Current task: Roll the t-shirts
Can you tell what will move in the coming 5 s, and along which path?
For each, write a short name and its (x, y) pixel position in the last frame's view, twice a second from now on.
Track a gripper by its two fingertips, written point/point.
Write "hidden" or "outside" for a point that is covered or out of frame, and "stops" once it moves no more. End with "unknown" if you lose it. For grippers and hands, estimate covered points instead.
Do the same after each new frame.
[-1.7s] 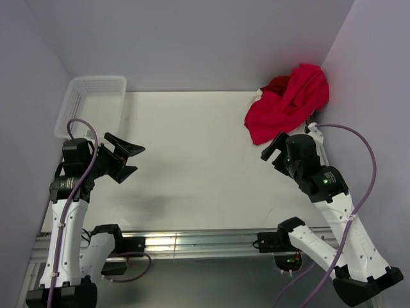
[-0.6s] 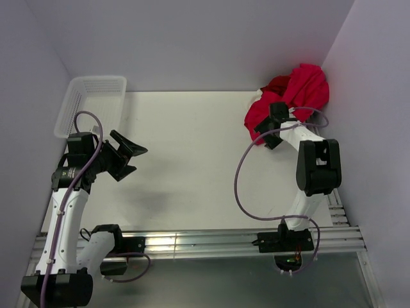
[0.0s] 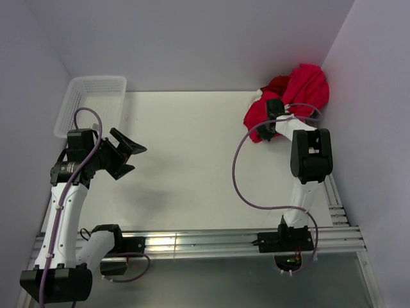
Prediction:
red t-shirt: (288, 104) (262, 144) (247, 171) stops
robot's left gripper: (134, 166)/(145, 149) (131, 160)/(143, 143) (145, 161)/(157, 146) (178, 178)/(194, 166) (150, 167)/(162, 151) (144, 174)/(157, 158) (144, 175)/(157, 159) (155, 173)/(168, 159) (190, 150)/(205, 143) (200, 155)/(218, 154) (187, 162)/(203, 155)
robot's right gripper: (258, 137)/(258, 137) (246, 139)/(246, 139) (261, 195)/(269, 202) (248, 193)/(260, 197) (208, 200)/(218, 197) (197, 206)/(205, 202) (203, 203)/(203, 203) (222, 143)/(222, 143) (237, 146)/(237, 146) (236, 145)/(236, 145) (291, 145)/(291, 145)

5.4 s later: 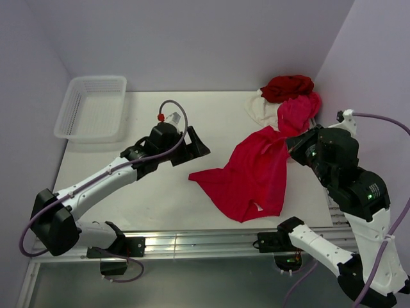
red t-shirt: (250, 176) (252, 176) (256, 178) (249, 179) (220, 175) (198, 173) (200, 185) stops
robot's left gripper: (192, 158)/(209, 151) (212, 164)/(230, 159) (236, 148)/(253, 145) (244, 157)/(244, 157) (161, 152)/(161, 152) (154, 206)/(169, 194) (168, 155)/(185, 147) (178, 145)/(195, 141) (174, 145)/(174, 145) (183, 145)/(195, 145) (198, 152)/(210, 156)
robot's right gripper: (287, 138)/(287, 138) (300, 158)/(300, 158) (305, 178)/(305, 178) (300, 176)/(300, 176) (268, 153)/(268, 153) (280, 160)/(280, 160) (277, 174)/(277, 174) (275, 173)/(275, 173) stops

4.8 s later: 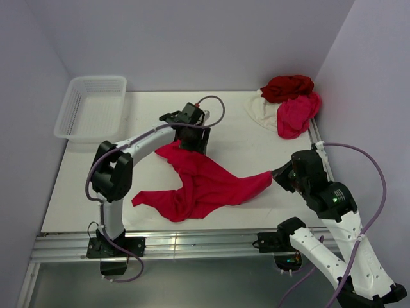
red t-shirt: (200, 185) (200, 184) (200, 184) (194, 183) (189, 185) (186, 187) (184, 187) (184, 187) (184, 187) (184, 187) (183, 172)
robot's left gripper: (193, 151)/(205, 154) (198, 152)/(209, 158) (197, 159)/(197, 159) (132, 143)/(132, 143) (121, 184)/(121, 184) (103, 189)/(122, 171) (140, 144)/(157, 136) (152, 138)/(163, 132) (153, 143)/(162, 137) (153, 145)/(154, 144) (150, 127)/(150, 127)
robot's right gripper: (272, 172)/(272, 172) (272, 172)/(272, 172) (271, 172)/(271, 172) (268, 182)/(268, 182) (272, 193)/(272, 193) (273, 192)/(273, 192) (271, 186)/(271, 186) (270, 184)/(270, 184) (269, 182)/(269, 182) (268, 182)/(268, 182) (264, 162)/(264, 162)

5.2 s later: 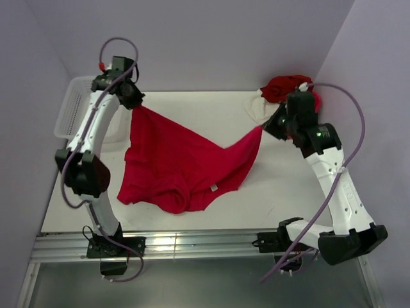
red t-shirt: (182, 164) (181, 123) (201, 156) (199, 181) (192, 171) (193, 145) stops
robot's left gripper: (139, 104)/(139, 104) (82, 87)/(82, 87) (40, 99)/(40, 99) (103, 111)/(103, 111) (131, 111)/(131, 111) (137, 95)/(143, 87) (125, 91)/(139, 77) (172, 154)/(190, 145) (164, 165)/(181, 154) (122, 180)/(136, 164) (108, 184)/(118, 166)
robot's right gripper: (263, 126)/(263, 126) (270, 79)/(270, 79) (355, 102)/(355, 102) (275, 87)/(275, 87) (259, 94)/(259, 94) (246, 63)/(251, 75) (256, 88)/(264, 100) (257, 173)/(264, 180) (256, 191)/(262, 197) (255, 190)/(261, 195) (253, 193)/(257, 196)

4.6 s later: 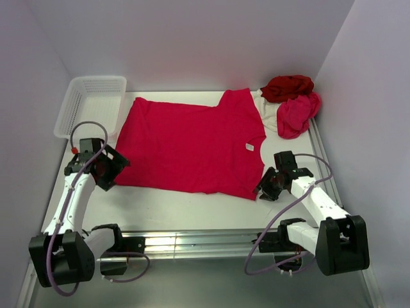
red t-shirt: (192, 146) (193, 147) (195, 147) (195, 147) (195, 147) (195, 145) (196, 142) (196, 140) (197, 138) stops
robot's left gripper: (116, 182)/(129, 165) (108, 184)/(117, 166) (112, 190)/(121, 174) (115, 193)/(119, 183) (115, 186)/(115, 186) (111, 178)/(111, 178) (110, 174)/(110, 174) (116, 168)/(116, 168) (114, 159)/(114, 159) (116, 153)/(116, 153) (118, 150)/(118, 150)
robot's right gripper: (254, 192)/(259, 197) (256, 195)/(256, 195) (266, 192)/(266, 192) (268, 192)/(268, 192) (270, 189)/(270, 189) (270, 184)/(270, 184) (270, 175)/(270, 175) (270, 164)/(270, 164) (273, 159)/(273, 159) (273, 155)/(273, 155) (273, 152)/(273, 152)

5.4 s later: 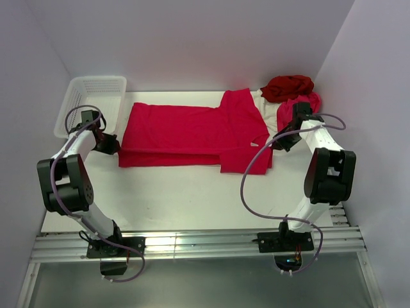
red t-shirt: (198, 134) (198, 134) (198, 133) (198, 133) (198, 133) (198, 133) (200, 139) (202, 146) (201, 149) stops
robot's left gripper: (119, 149)/(119, 149) (120, 147)/(122, 141) (117, 139)/(124, 125) (131, 165)/(139, 153) (128, 168)/(136, 156) (129, 166)/(133, 160) (136, 158)/(136, 158) (132, 181)/(132, 181) (130, 184)/(136, 176) (140, 168)/(147, 160) (145, 165)/(153, 158)
robot's right gripper: (273, 148)/(273, 148) (270, 143)/(273, 147) (274, 147)/(278, 152) (269, 163)/(274, 169) (268, 163)/(269, 165) (269, 164)/(269, 164) (272, 168)/(272, 168) (277, 177)/(277, 177) (274, 171)/(281, 179) (265, 180)/(272, 187) (266, 185)/(266, 185)

